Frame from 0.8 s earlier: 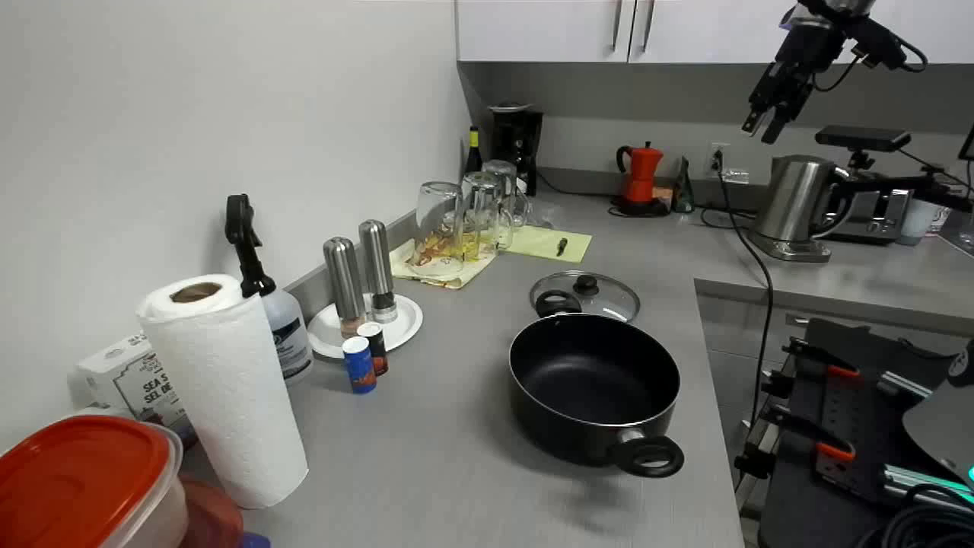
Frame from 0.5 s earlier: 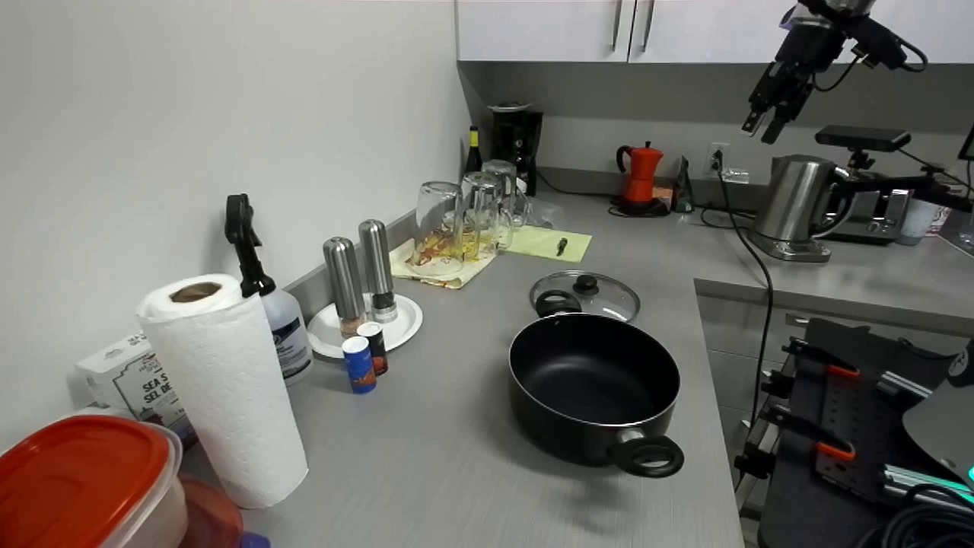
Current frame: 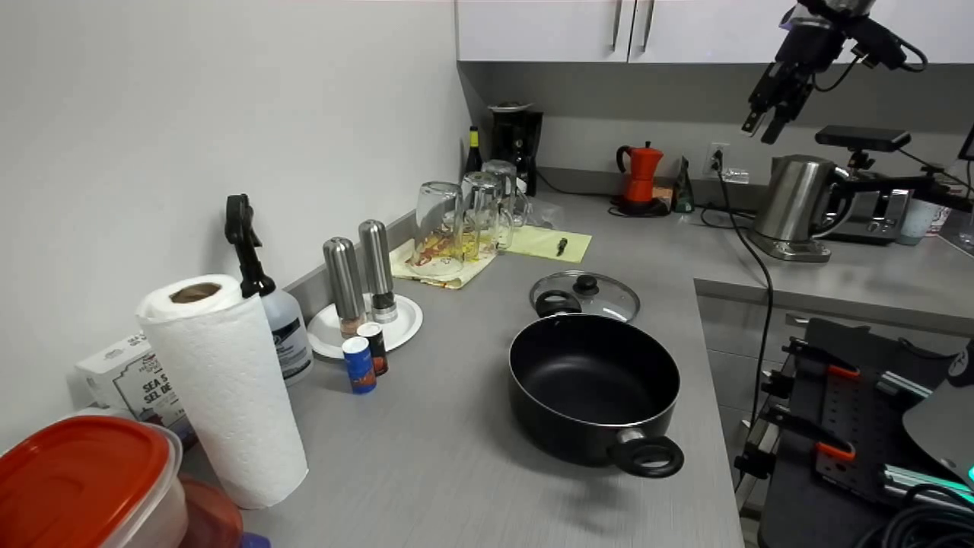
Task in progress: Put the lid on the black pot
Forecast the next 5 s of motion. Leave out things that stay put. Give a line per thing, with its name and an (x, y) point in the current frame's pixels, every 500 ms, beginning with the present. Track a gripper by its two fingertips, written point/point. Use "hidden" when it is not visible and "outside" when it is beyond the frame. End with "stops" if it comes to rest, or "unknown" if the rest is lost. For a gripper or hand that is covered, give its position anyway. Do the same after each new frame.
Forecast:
glass lid with black knob: (584, 298) (584, 298) (584, 298) (584, 298) (584, 298) (584, 298) (584, 298) (584, 298) (584, 298) (585, 292) (592, 268)
gripper: (767, 142)/(746, 137) (748, 153)/(726, 152) (704, 179)/(681, 188) (658, 204)/(636, 216) (625, 229)/(605, 242) (611, 246)/(592, 260) (605, 262)/(586, 276) (603, 271)/(585, 286) (598, 277)/(585, 289) (594, 279)/(585, 287) (601, 249)/(592, 257)

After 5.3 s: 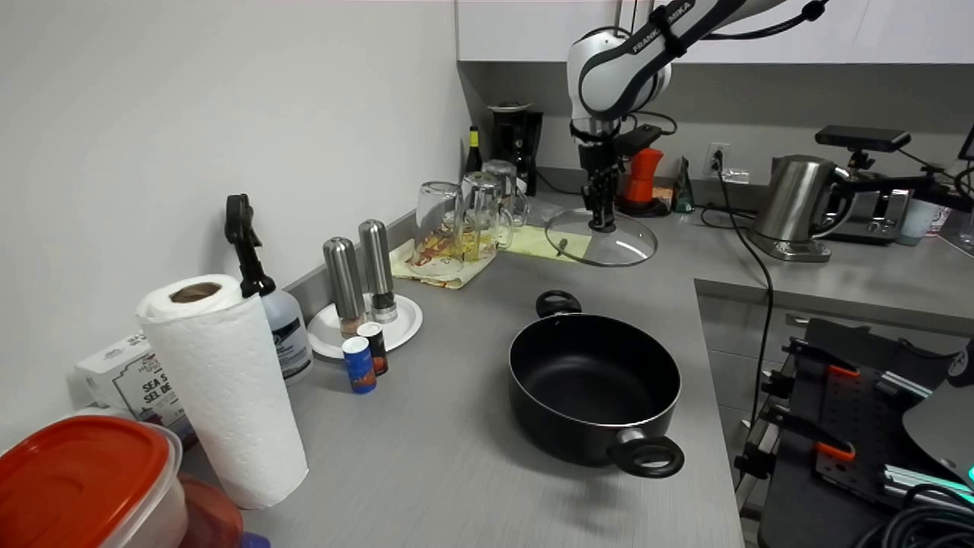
glass lid with black knob: (601, 236) (603, 222) (603, 246) (603, 273) (602, 300) (599, 324) (596, 342) (594, 351) (595, 360) stops
gripper: (611, 218)/(602, 226) (612, 197)/(607, 207) (604, 215)/(603, 229) (605, 244)/(608, 259) (602, 267)/(608, 284) (596, 288)/(605, 307) (593, 306)/(603, 325) (590, 312)/(600, 332) (590, 320)/(601, 340) stops

